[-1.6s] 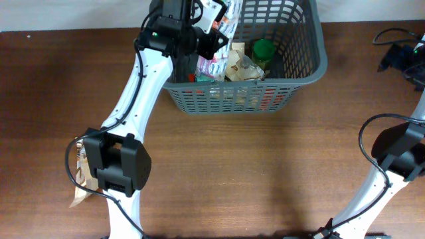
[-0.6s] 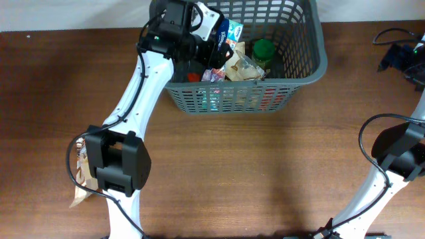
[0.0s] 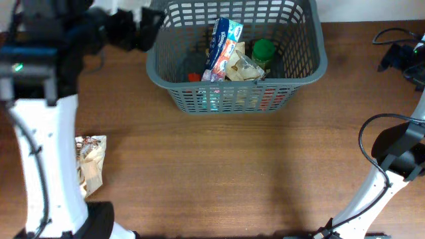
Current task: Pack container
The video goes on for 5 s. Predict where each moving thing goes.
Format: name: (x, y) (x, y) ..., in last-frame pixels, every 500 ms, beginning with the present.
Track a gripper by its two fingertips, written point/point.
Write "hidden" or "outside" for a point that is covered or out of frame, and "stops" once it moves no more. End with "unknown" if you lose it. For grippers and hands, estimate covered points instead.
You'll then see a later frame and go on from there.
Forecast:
robot's left gripper: (120, 3)/(161, 15) (74, 63)/(111, 59) (54, 108)/(86, 92) (60, 152)/(91, 134) (29, 179)/(68, 156) (28, 172)/(69, 156) (51, 165)/(85, 158) (60, 162)/(92, 161) (59, 154)/(91, 147) (77, 169)/(107, 160) (72, 173)/(102, 164)

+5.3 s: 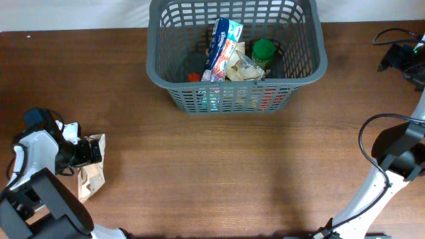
tan snack pouch: (90, 167) (91, 166) (92, 166) (93, 165) (92, 166) (90, 163) (68, 126) (78, 15) (134, 21) (190, 27) (227, 45)
robot's left gripper: (71, 168)/(101, 159) (74, 165)/(103, 157) (77, 167)/(106, 158) (78, 168)/(107, 159) (88, 166)/(98, 163) (93, 163)/(93, 162) (71, 121)/(72, 120) outside outside (224, 15)/(225, 15) (216, 16)/(223, 19)

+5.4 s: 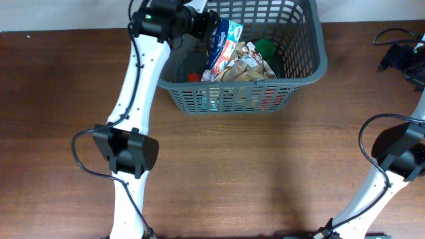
robot's left gripper: (204, 12)/(220, 19) outside/(179, 7) (100, 54)/(150, 74) (80, 111)/(135, 139) (82, 203)/(136, 233) outside outside outside (105, 183)/(151, 201) (100, 170)/(138, 175) (101, 151)/(142, 155)

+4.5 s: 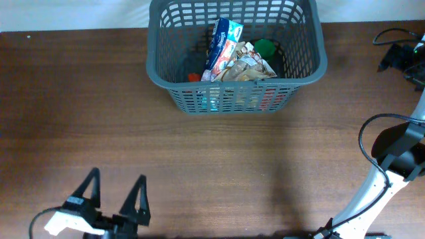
robot's left gripper: (100, 170)/(138, 175) (101, 151)/(142, 155) (110, 141)/(150, 148) (112, 139)/(151, 146) (113, 143)/(150, 149) stops
robot's right gripper: (381, 72)/(412, 88) (381, 72)/(412, 88) (381, 72)/(412, 88) (381, 72)/(412, 88) (381, 72)/(412, 88) (381, 72)/(412, 88) (381, 72)/(412, 88) (381, 72)/(412, 88) (381, 72)/(412, 88) (379, 69)/(411, 84) (378, 40)/(422, 53)

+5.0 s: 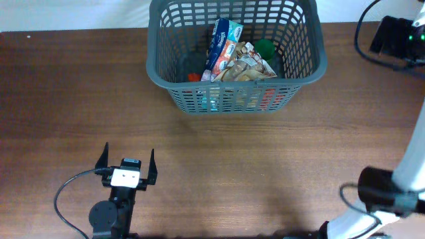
robot's right gripper: (378, 40)/(422, 53) (373, 25)/(422, 34) (385, 46)/outside (377, 84)/outside (357, 111)/(407, 111) (356, 127)/(408, 125) (351, 136)/(401, 134) (347, 141)/(397, 139) (347, 140)/(396, 136) (340, 137)/(388, 133) (335, 135)/(379, 131)

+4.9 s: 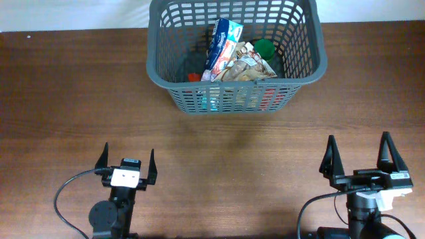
robot's right gripper: (337, 135)/(382, 132) (326, 134)/(368, 131) (320, 134)/(359, 132) (317, 135)/(354, 133) (311, 137)/(347, 134) (308, 139)/(343, 136) (304, 143)/(339, 140) stops

